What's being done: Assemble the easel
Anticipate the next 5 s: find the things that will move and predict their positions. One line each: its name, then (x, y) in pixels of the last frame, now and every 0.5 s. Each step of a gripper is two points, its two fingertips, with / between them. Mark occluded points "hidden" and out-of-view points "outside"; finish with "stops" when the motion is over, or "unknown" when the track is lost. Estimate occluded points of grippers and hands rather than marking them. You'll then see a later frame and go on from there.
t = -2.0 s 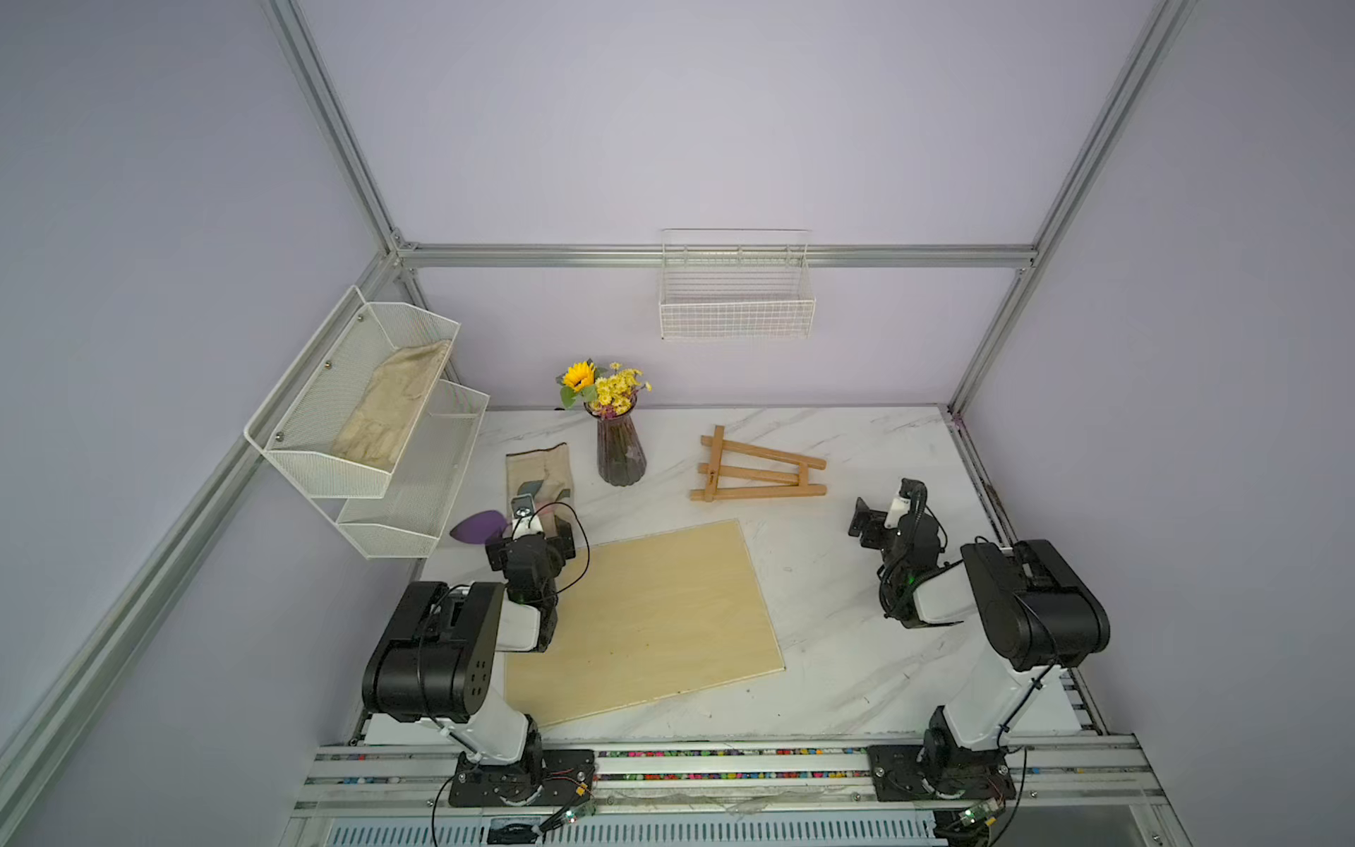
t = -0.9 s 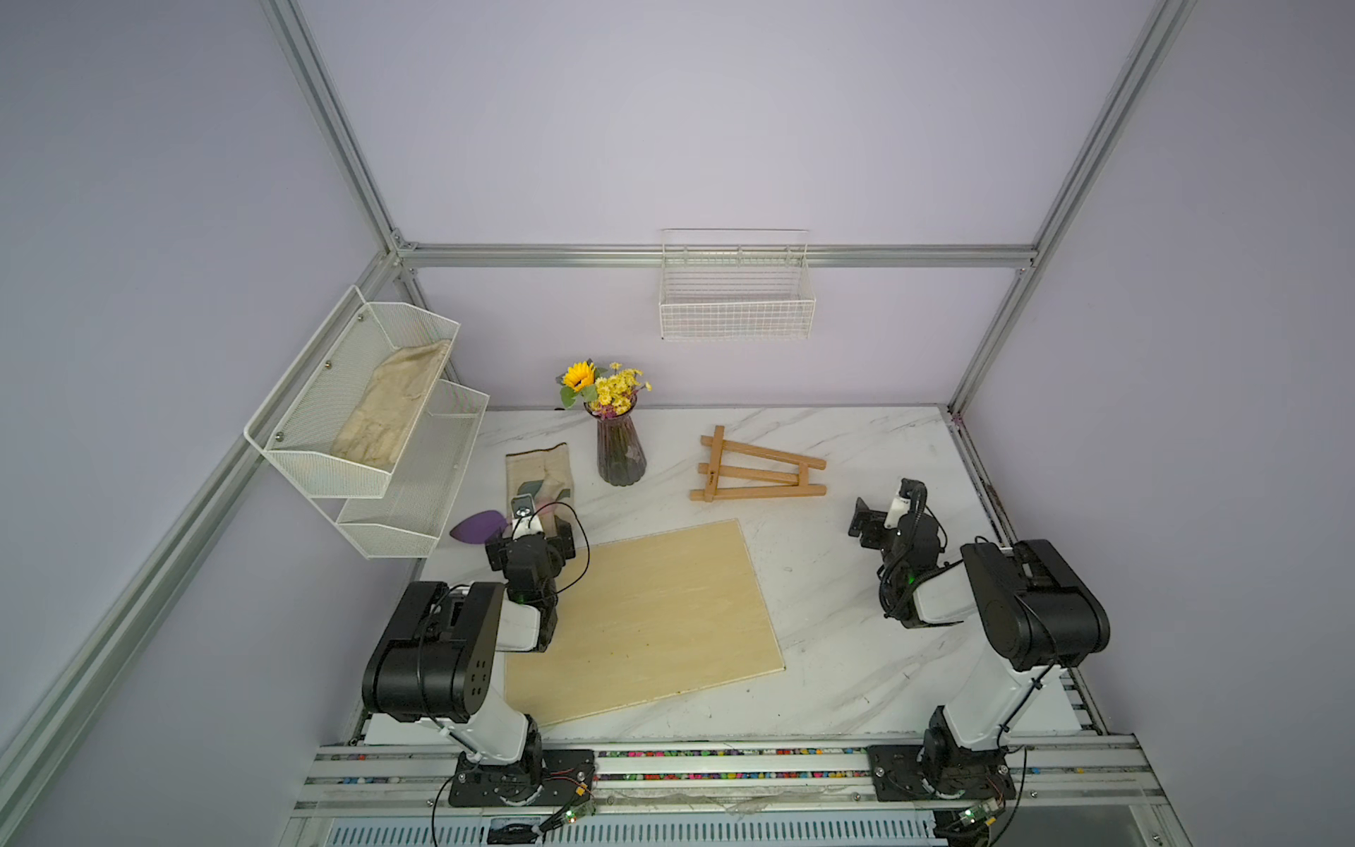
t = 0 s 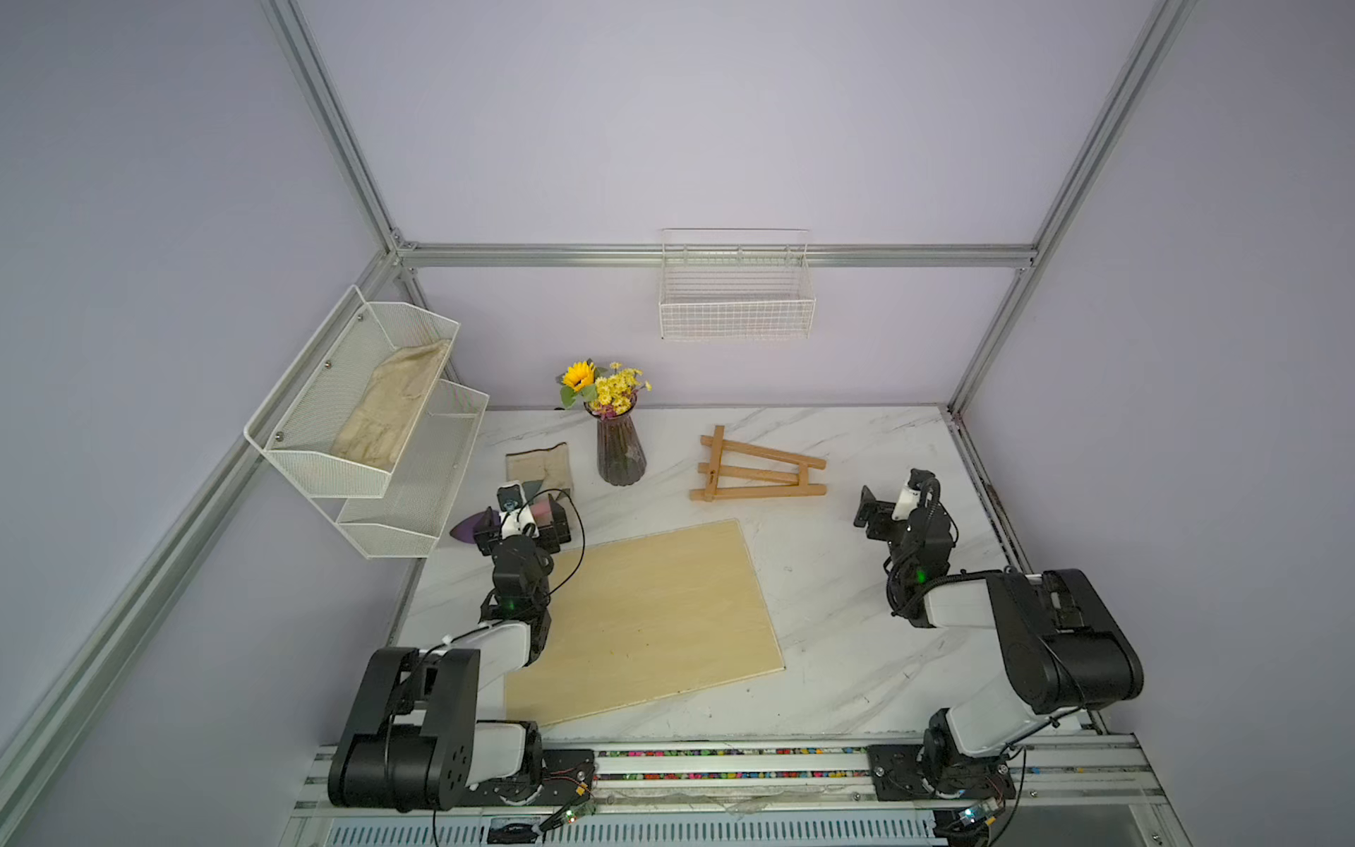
robot's left gripper: (491, 508)/(549, 497) (490, 499)/(543, 475) (551, 531)/(597, 510) (636, 521)/(687, 514) (682, 493)/(731, 490) (688, 481)/(733, 480) (691, 473)/(722, 472) (695, 474)/(717, 474) stops
robot's right gripper: (867, 489)/(916, 496) (880, 462)/(921, 488) (838, 489)/(875, 513) (780, 519)/(818, 534) (762, 531)/(801, 540) stops

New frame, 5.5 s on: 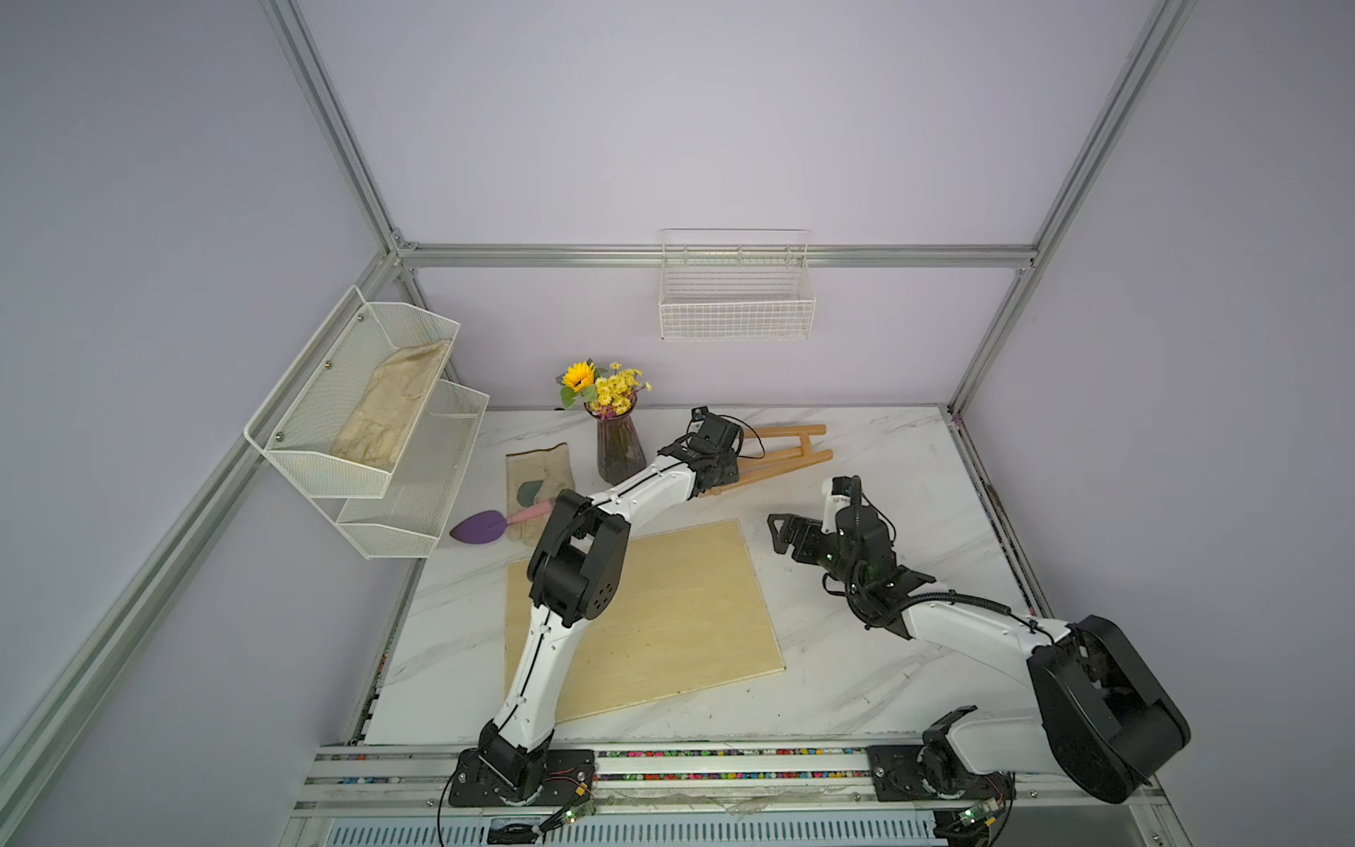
small wooden easel: (756, 455) (775, 439) (793, 447) (793, 457) (789, 466) (783, 461) (779, 462) stops
robot's left gripper: (713, 466)/(723, 464) (723, 461)/(732, 458) (742, 482)/(750, 477) (747, 500)/(754, 495) (748, 509)/(755, 504) (744, 503)/(750, 498) (738, 504)/(745, 499) stops
robot's right gripper: (771, 518)/(811, 526) (777, 520)/(815, 525) (792, 513)/(833, 523) (799, 503)/(840, 517) (819, 480)/(860, 497) (839, 473)/(877, 494) (846, 466)/(885, 488) (854, 455)/(889, 478) (828, 432)/(852, 451) (814, 432)/(832, 444) (817, 437)/(828, 444)

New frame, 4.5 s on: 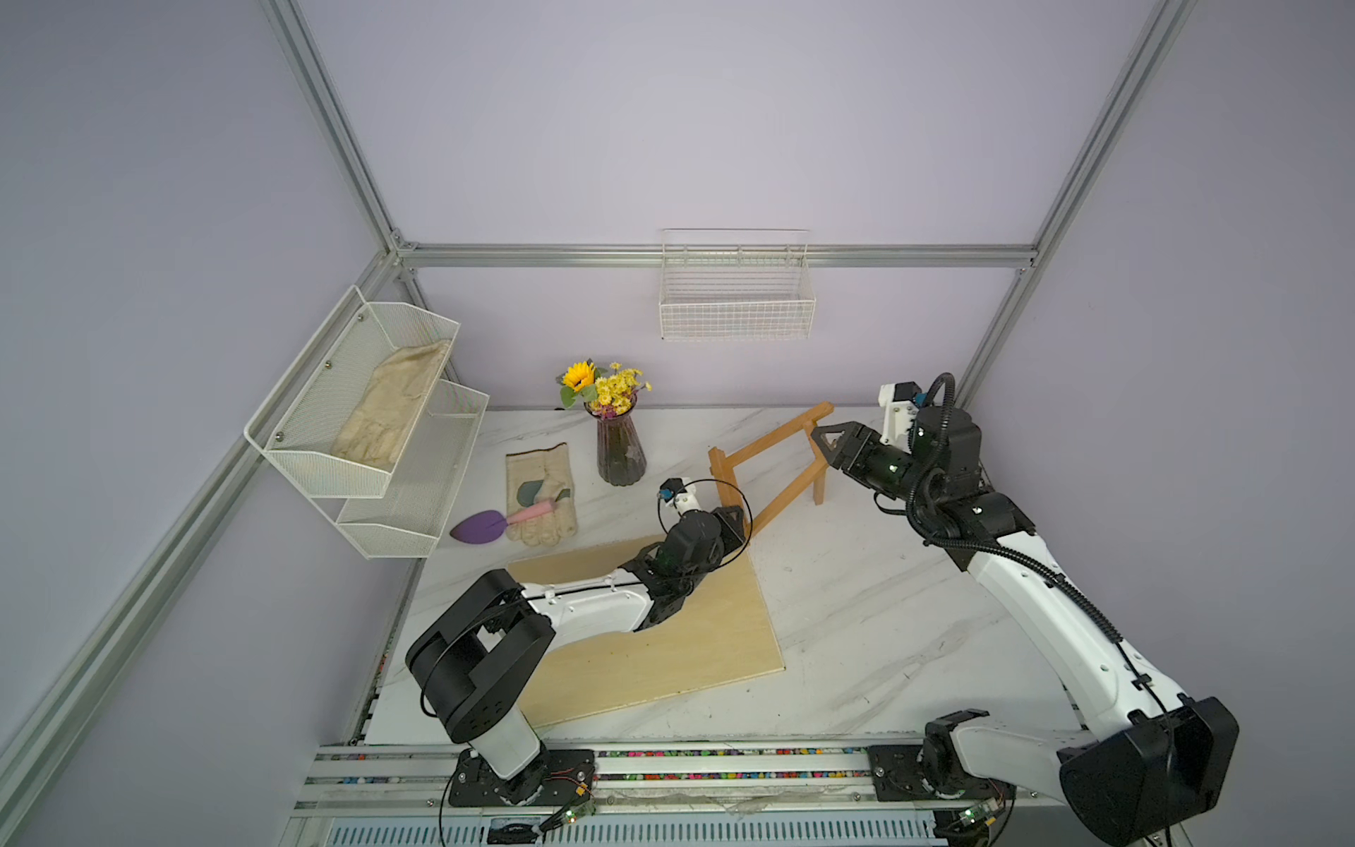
small wooden easel: (773, 470) (771, 468) (773, 467) (774, 463) (781, 457) (788, 453) (793, 470) (796, 481) stops
robot's left gripper: (733, 514)/(740, 509) (733, 513)/(741, 508) (732, 512)/(739, 506) (724, 515)/(760, 493) (698, 513)/(746, 496) (689, 516)/(740, 504) (680, 515)/(732, 504) (667, 523)/(720, 512) (665, 523)/(717, 512) (657, 524)/(710, 512) (649, 526)/(702, 514)
robot's right gripper: (814, 432)/(832, 444) (817, 437)/(828, 444) (820, 438)/(827, 441) (825, 430)/(831, 434) (825, 410)/(831, 413) (821, 409)/(827, 411) (821, 426)/(828, 427) (826, 440)/(832, 440) (829, 448)/(845, 448) (834, 438)/(864, 447) (781, 477)/(810, 488)

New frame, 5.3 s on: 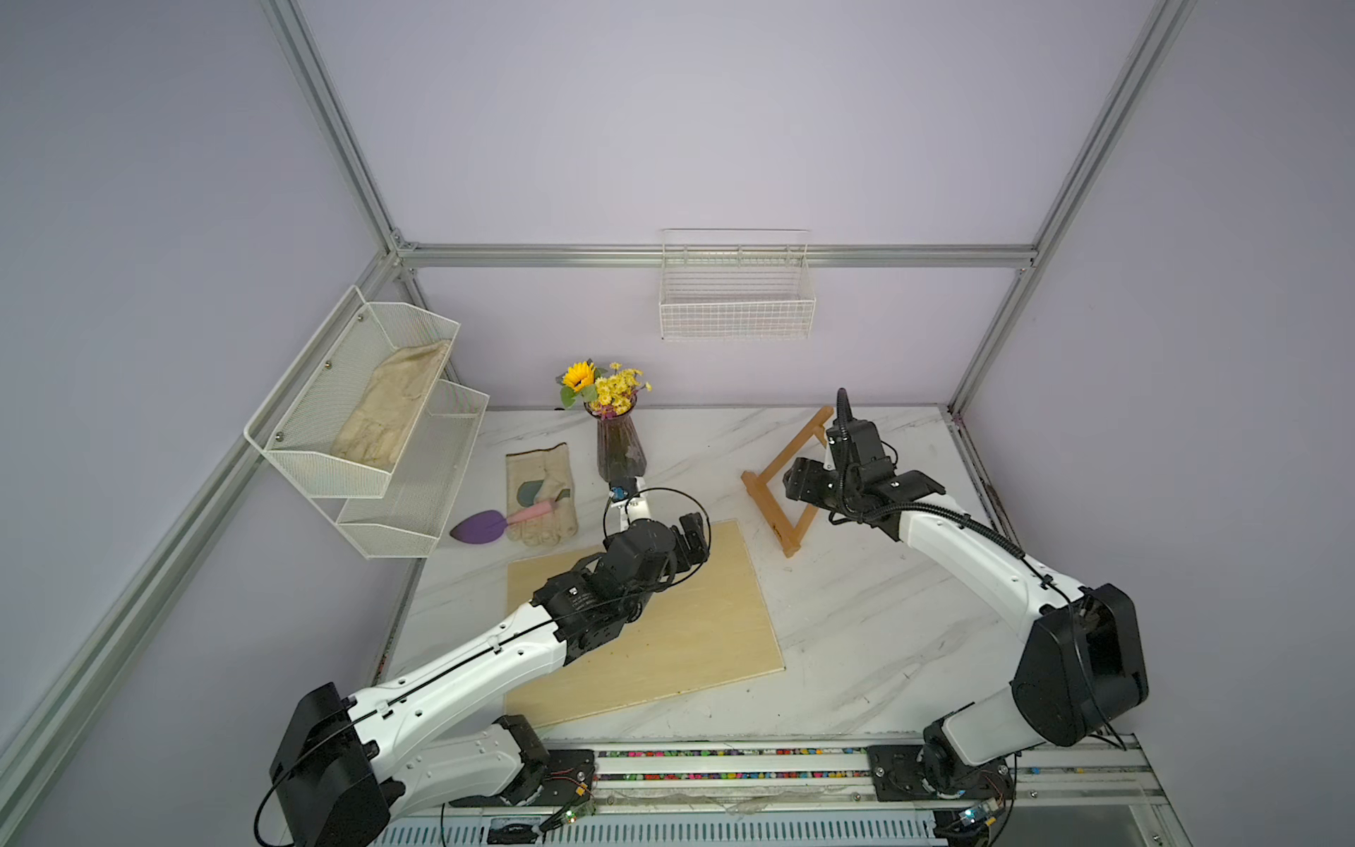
light plywood board: (635, 618) (635, 618) (635, 618) (635, 618) (635, 618) (643, 617) (656, 616) (669, 614) stops
robot's left gripper: (644, 529)/(699, 516) (624, 537)/(679, 523) (580, 558)/(635, 538) (524, 599)/(575, 565) (497, 635)/(540, 591) (492, 649)/(531, 601) (507, 644)/(545, 599) (540, 614)/(581, 578) (551, 614)/(594, 580) stops
robot's right gripper: (788, 477)/(822, 488) (804, 484)/(842, 495) (762, 507)/(803, 511) (728, 583)/(769, 582) (725, 591)/(770, 590) (721, 588)/(766, 587) (719, 589)/(764, 589) (744, 605)/(791, 607) (761, 611)/(809, 617) (763, 604)/(809, 617) (766, 594)/(806, 616)

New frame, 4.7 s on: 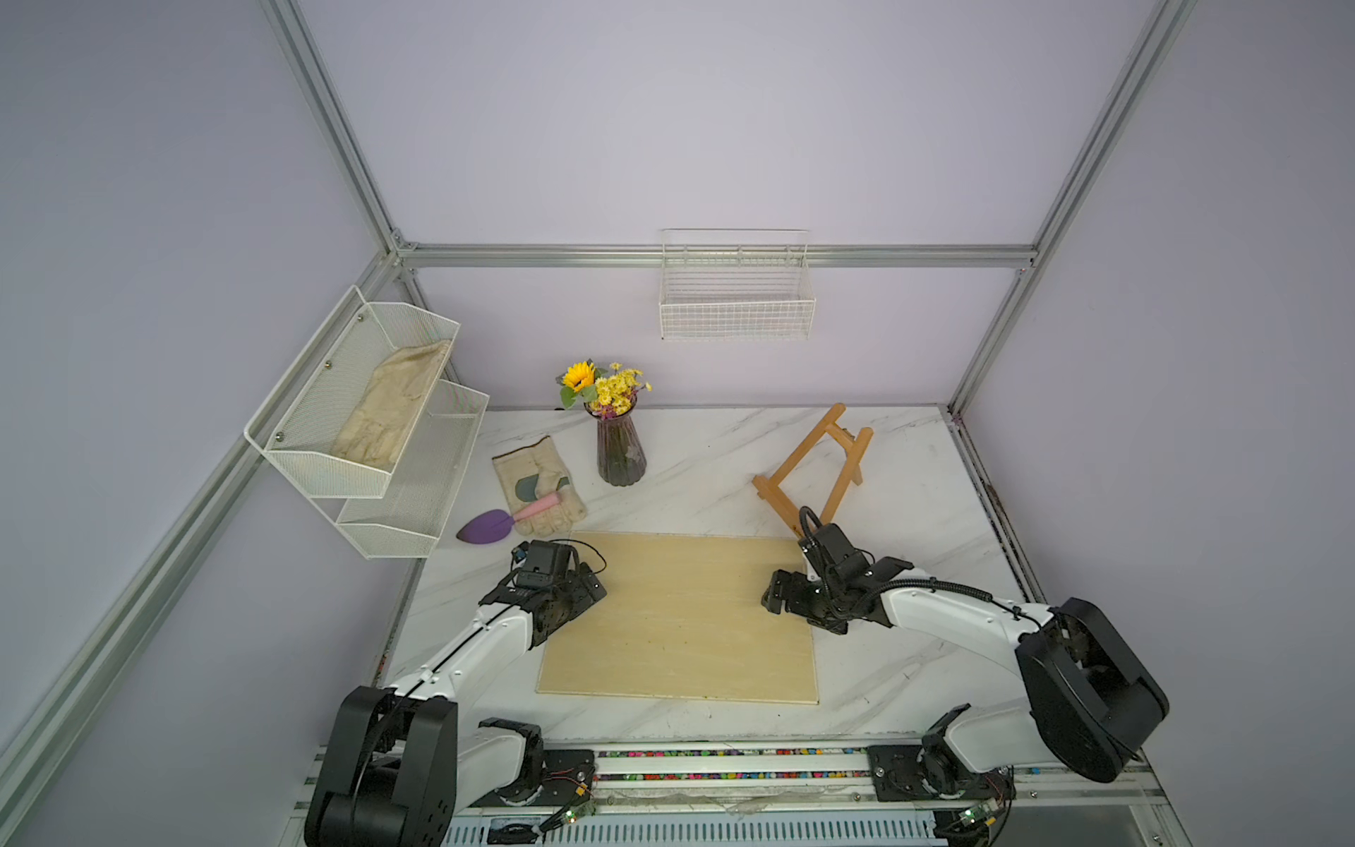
robot's right gripper: (763, 601)/(808, 617) (767, 585)/(803, 611) (777, 576)/(803, 607) (792, 558)/(807, 592) (791, 573)/(807, 608) (794, 564)/(806, 596) (796, 554)/(805, 584) (791, 541)/(802, 571) (780, 546)/(800, 575) (777, 573)/(804, 601) (780, 591)/(816, 616)

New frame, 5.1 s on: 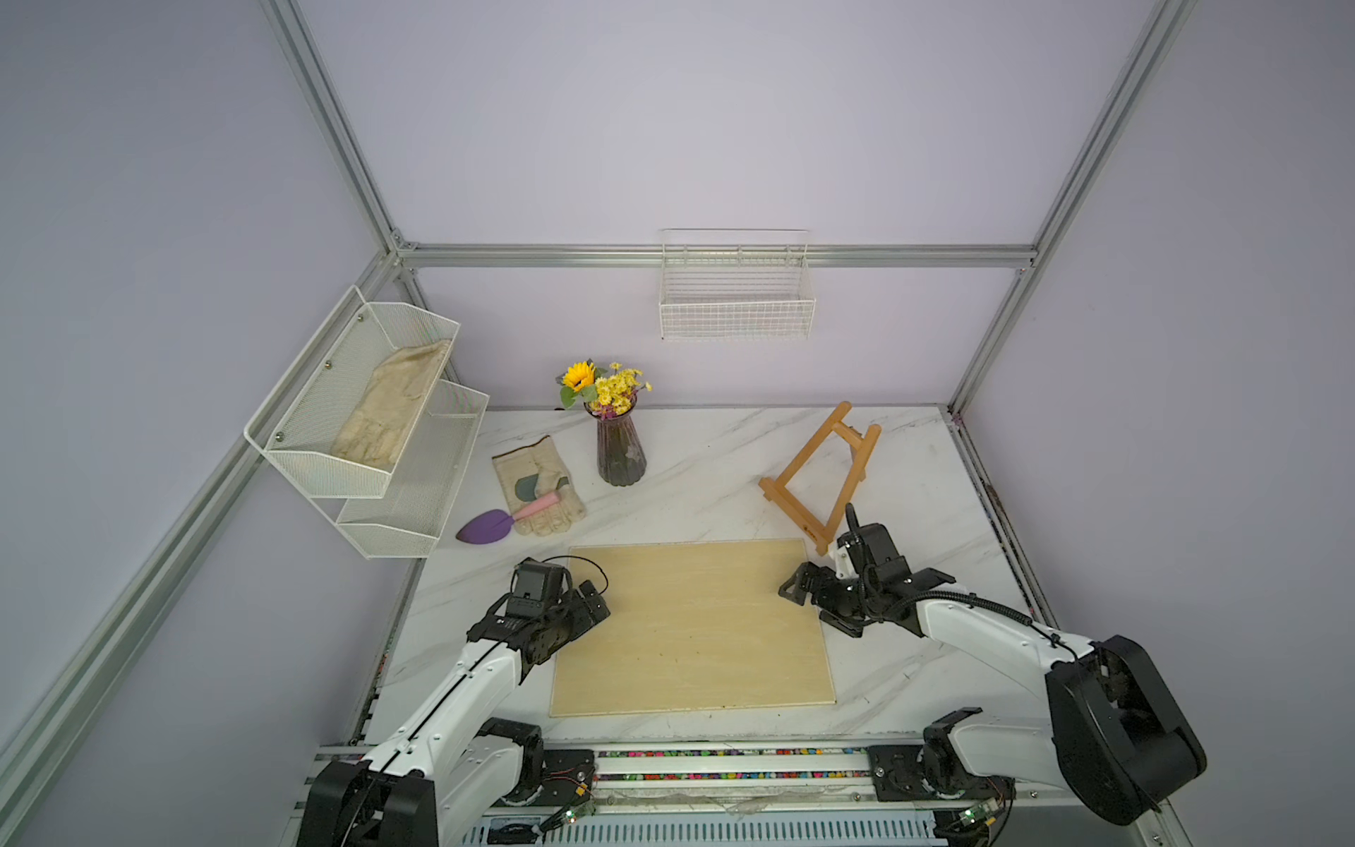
light plywood board: (690, 625) (701, 627) (698, 626) (682, 621) (666, 615) (659, 613) (646, 627) (646, 627) (651, 625) (659, 622) (667, 620)
robot's left gripper: (562, 636)/(606, 603) (569, 643)/(613, 610) (572, 646)/(615, 612) (555, 645)/(600, 611) (539, 650)/(585, 615) (572, 631)/(612, 596) (571, 635)/(612, 600) (501, 642)/(544, 599) (501, 653)/(541, 608) (533, 626)/(569, 586) (544, 624)/(583, 587)
robot's right gripper: (780, 592)/(818, 616) (794, 600)/(840, 619) (784, 603)/(829, 619) (768, 598)/(808, 618) (763, 577)/(794, 601) (765, 566)/(783, 590) (760, 572)/(788, 597) (750, 602)/(792, 616) (748, 602)/(792, 614) (743, 598)/(786, 613) (755, 594)/(799, 610)

